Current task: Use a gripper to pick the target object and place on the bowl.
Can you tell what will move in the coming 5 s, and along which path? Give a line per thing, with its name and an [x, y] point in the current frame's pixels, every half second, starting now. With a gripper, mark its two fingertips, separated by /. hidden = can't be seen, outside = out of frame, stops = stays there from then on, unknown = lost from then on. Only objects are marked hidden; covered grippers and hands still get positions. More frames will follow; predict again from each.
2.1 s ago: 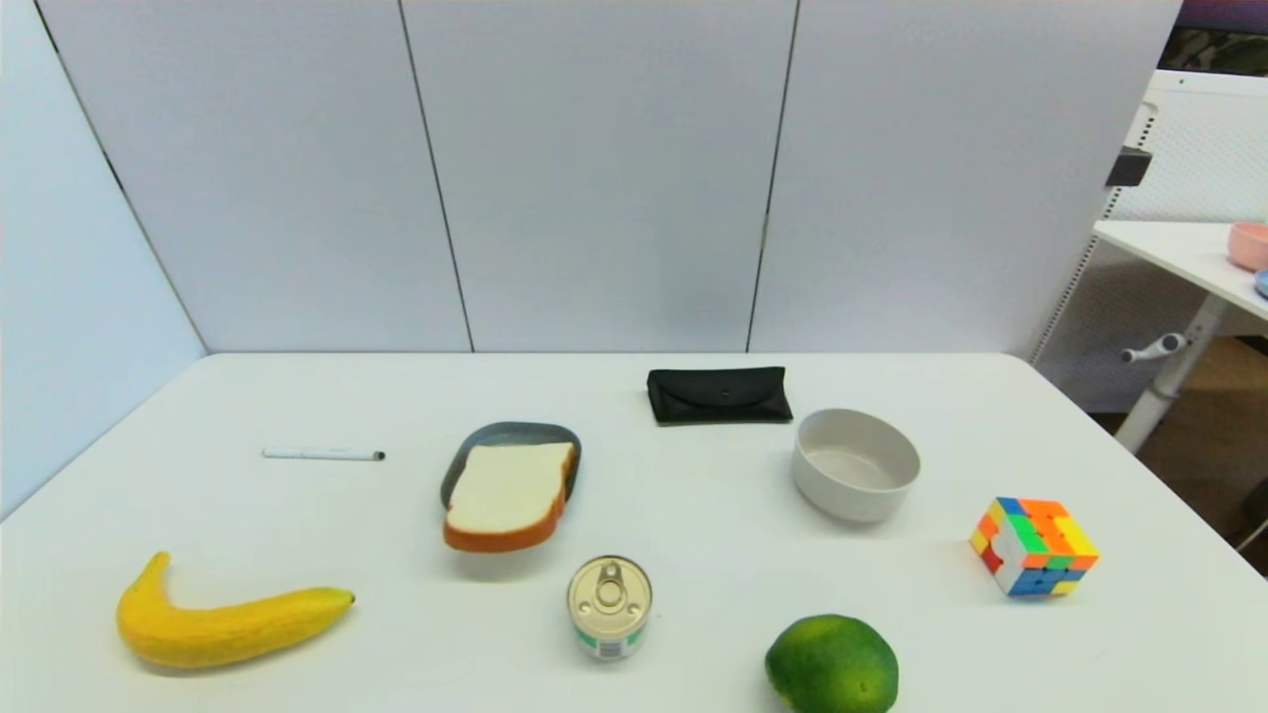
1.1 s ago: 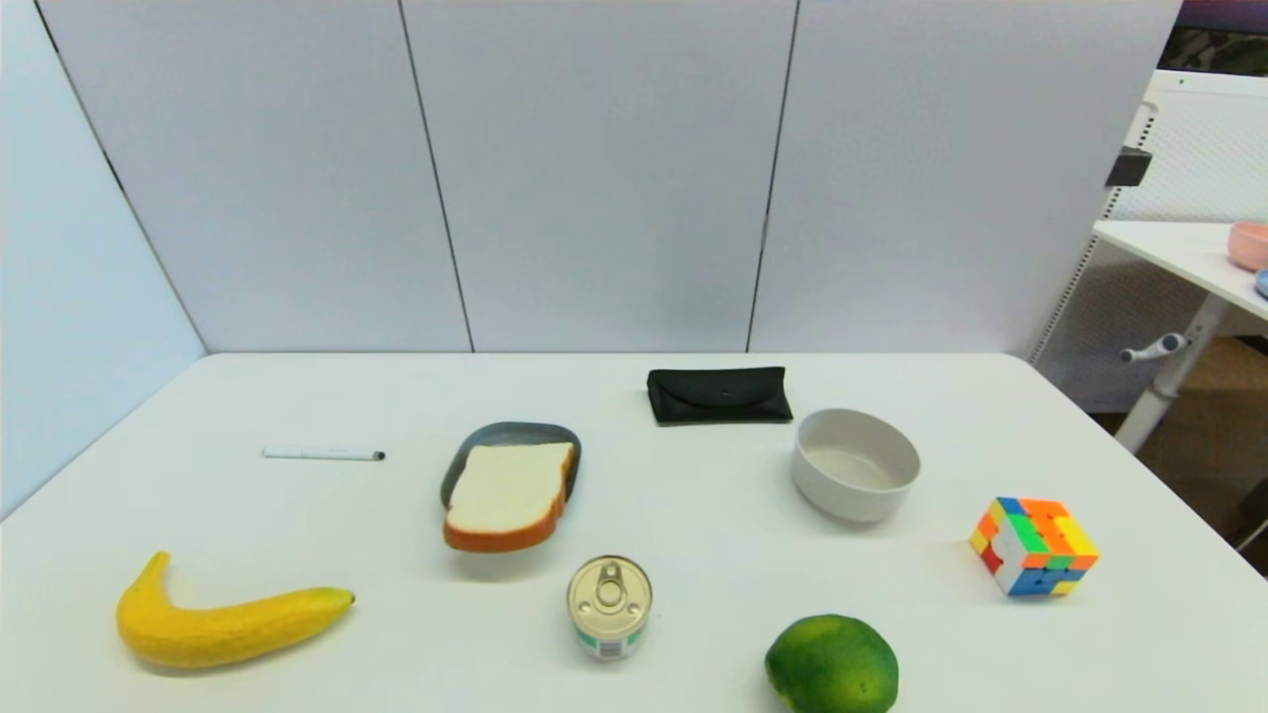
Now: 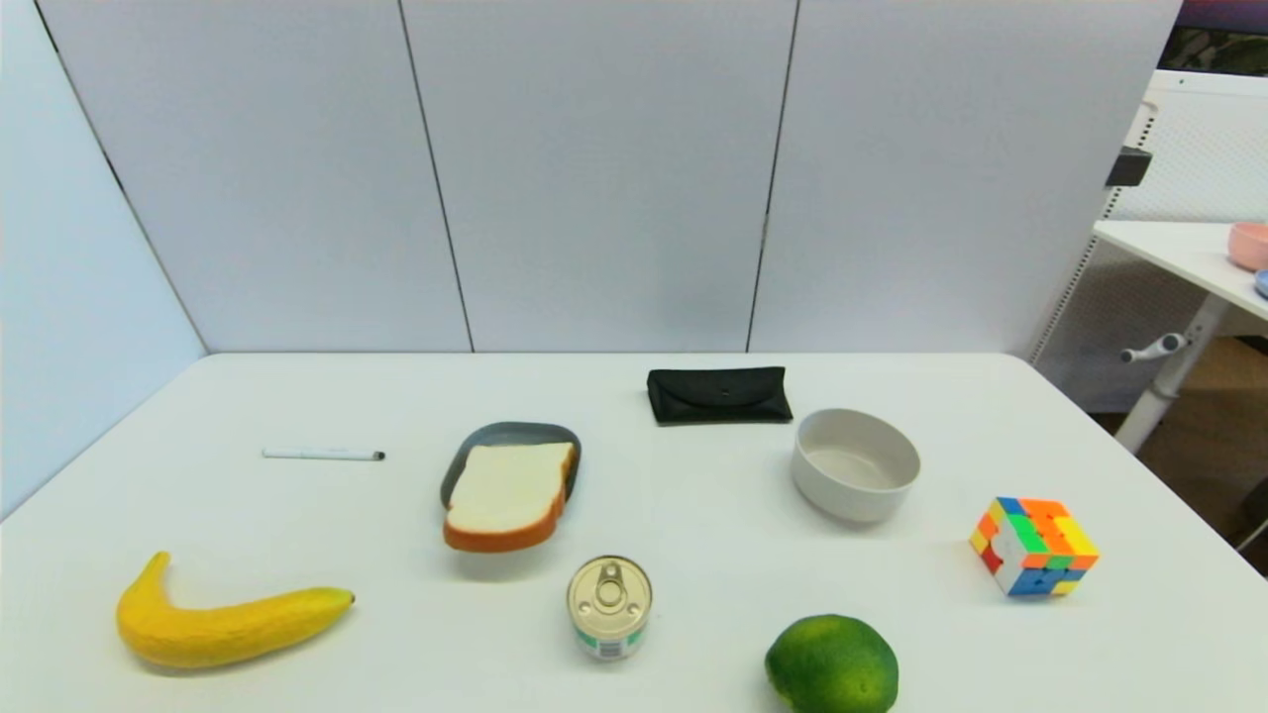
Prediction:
robot's right gripper: outside outside [1180, 593]/outside [953, 468]/[1013, 384] [758, 454]/[799, 368] [602, 456]/[647, 364] [525, 464]/[578, 371] [474, 513]/[532, 408] [465, 561]/[520, 448] [460, 578]/[512, 466] [462, 564]/[508, 457]

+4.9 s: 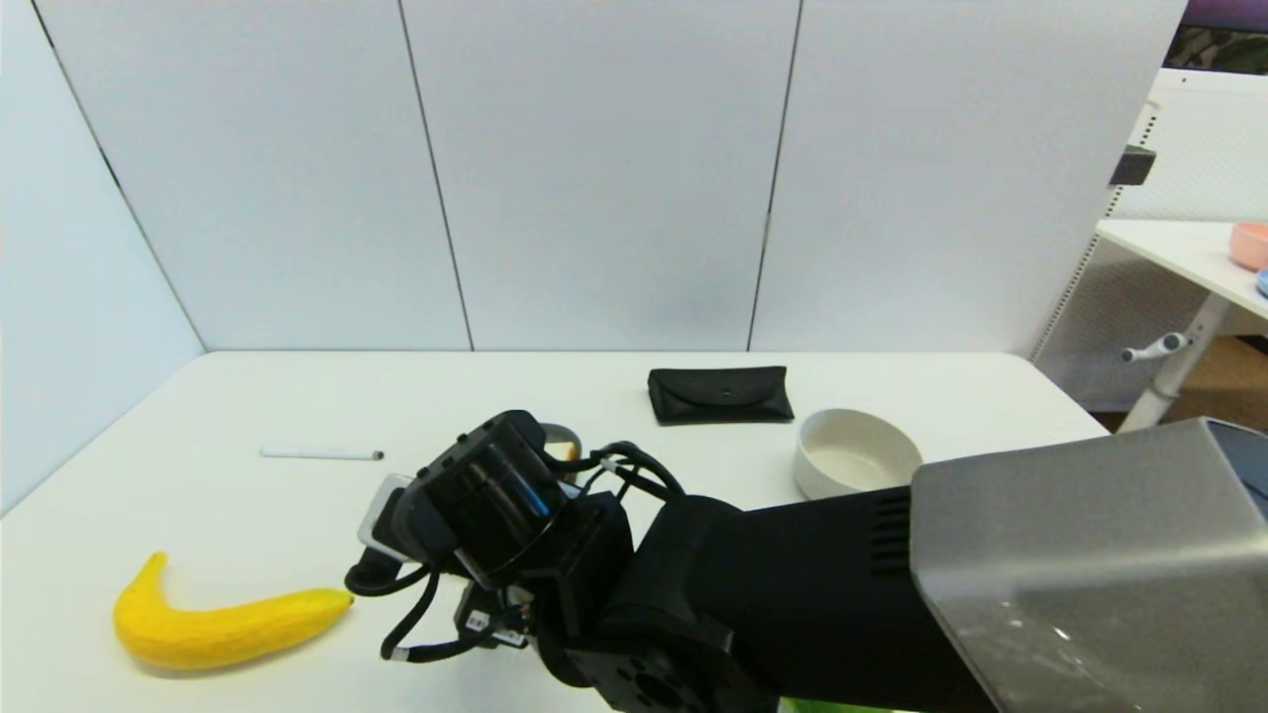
slice of white bread: [507, 495] [507, 495] [507, 493] [509, 486] [511, 471] hidden hidden hidden hidden [647, 323] [782, 331]
robot's right gripper: [466, 573]/[511, 463] [466, 543]/[510, 442] [479, 532]/[521, 434] [479, 521]/[522, 424] [476, 506]/[521, 410] [486, 481]/[513, 424] [497, 454]/[499, 448] [490, 428]/[493, 423] [531, 369]/[535, 363] [636, 308]/[639, 303] [793, 295]/[797, 291]

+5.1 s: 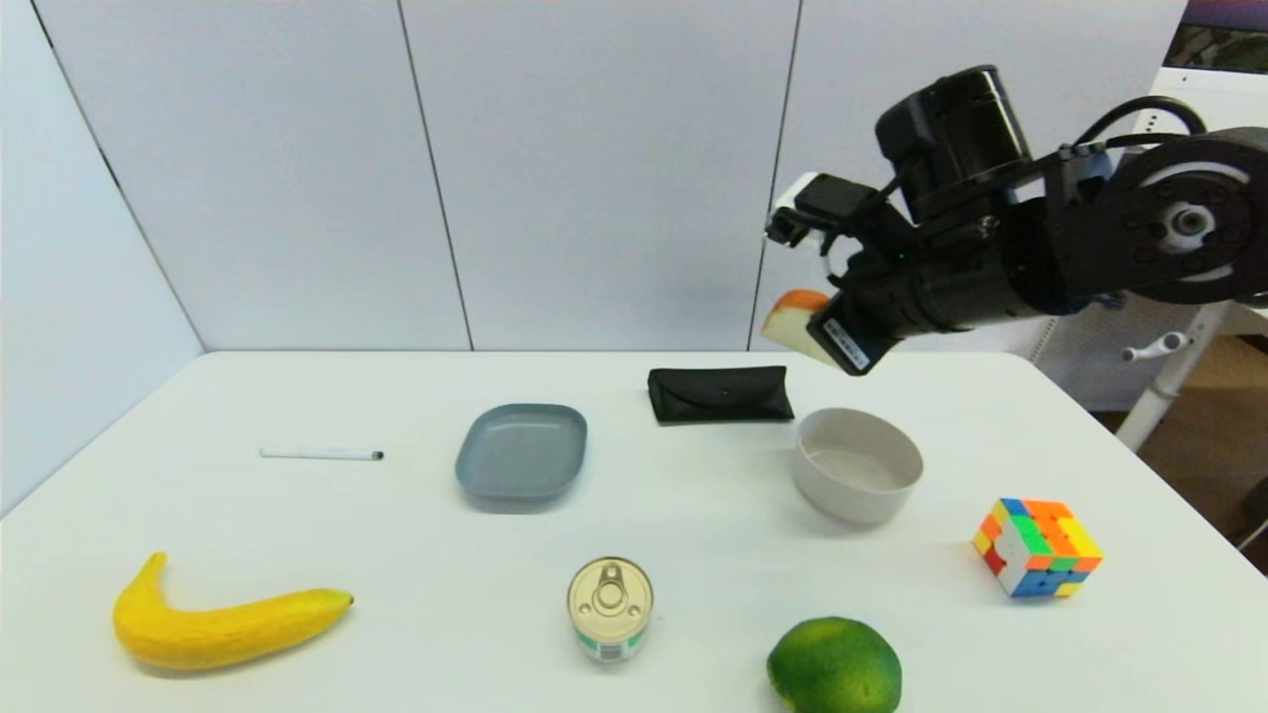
slice of white bread: [818, 333] [840, 368] [852, 384] [858, 388] [863, 393] [876, 405] [886, 413] [886, 415] [886, 419] stops
robot's right gripper: [820, 305]/[823, 301] [855, 325]/[859, 321] [841, 352]/[844, 348] [861, 349]/[864, 346] [878, 348]/[882, 346] [898, 365]/[901, 362] [908, 371]/[911, 368] [913, 379]/[915, 376] [904, 389]/[922, 372] [895, 395]/[933, 360] [891, 390]/[938, 349]

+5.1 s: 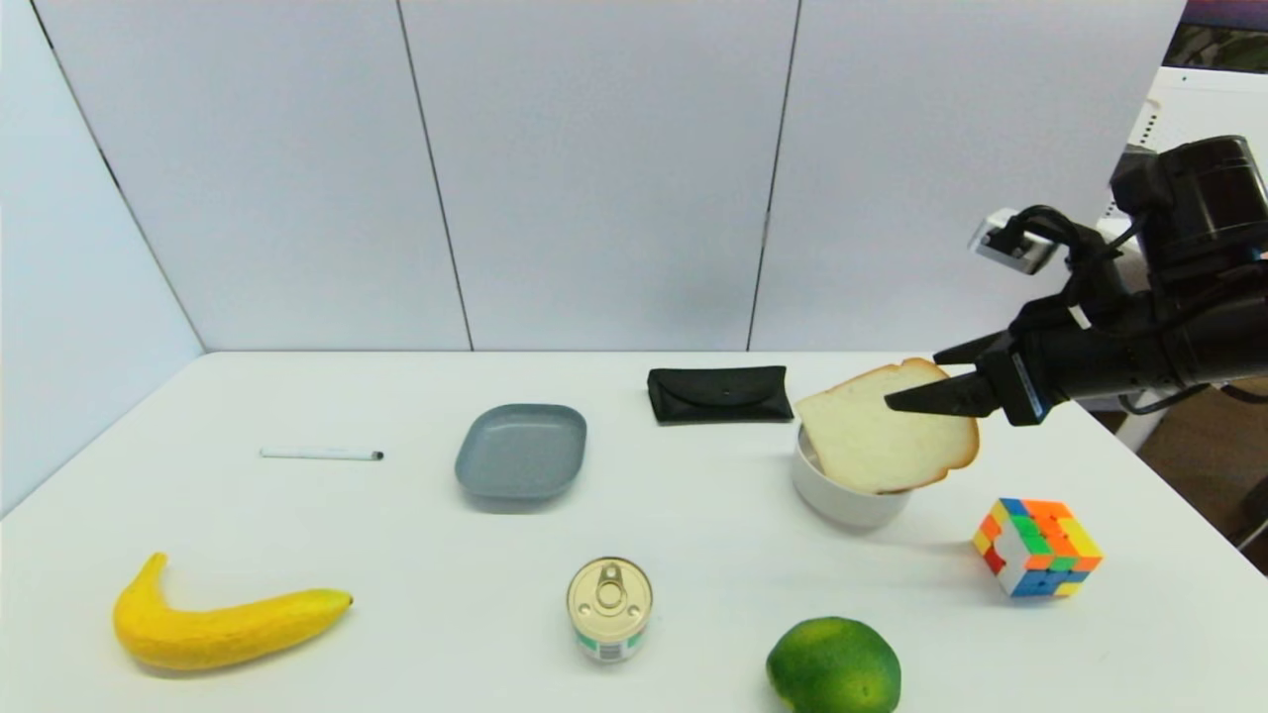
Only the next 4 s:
robot's right gripper: [892, 389]/[939, 347] [893, 373]/[944, 333] [909, 331]/[967, 291] [1043, 297]/[1123, 253] [1233, 394]/outside outside outside outside outside

